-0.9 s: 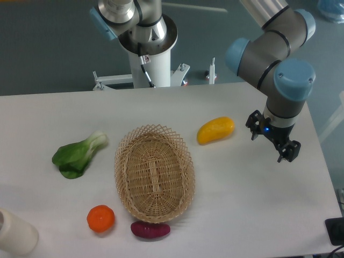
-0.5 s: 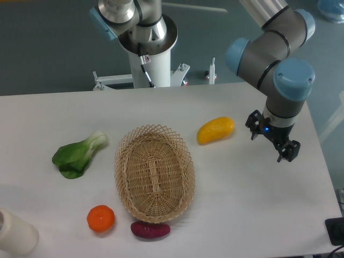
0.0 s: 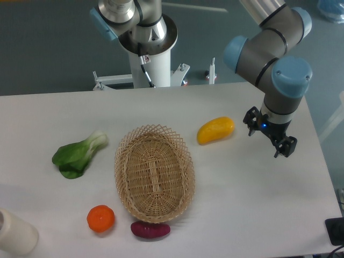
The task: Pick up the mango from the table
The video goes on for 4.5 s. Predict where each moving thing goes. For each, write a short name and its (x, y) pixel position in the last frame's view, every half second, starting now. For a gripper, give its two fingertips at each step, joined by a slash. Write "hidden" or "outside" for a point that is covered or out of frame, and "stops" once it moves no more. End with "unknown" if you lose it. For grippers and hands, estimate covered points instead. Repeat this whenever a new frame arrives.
yellow mango: (216, 131) (216, 131) (216, 131) (216, 131) (216, 131) (216, 131) (217, 132) (224, 135) (236, 140) (239, 148)
gripper: (276, 155)/(252, 135) (265, 152)/(242, 134) (249, 150)/(228, 131) (239, 136)/(224, 114) (228, 132)/(214, 110) (224, 136)/(210, 115) (221, 136)/(208, 118) (225, 137)/(220, 131) (239, 143)/(233, 136) (242, 152)/(235, 145)

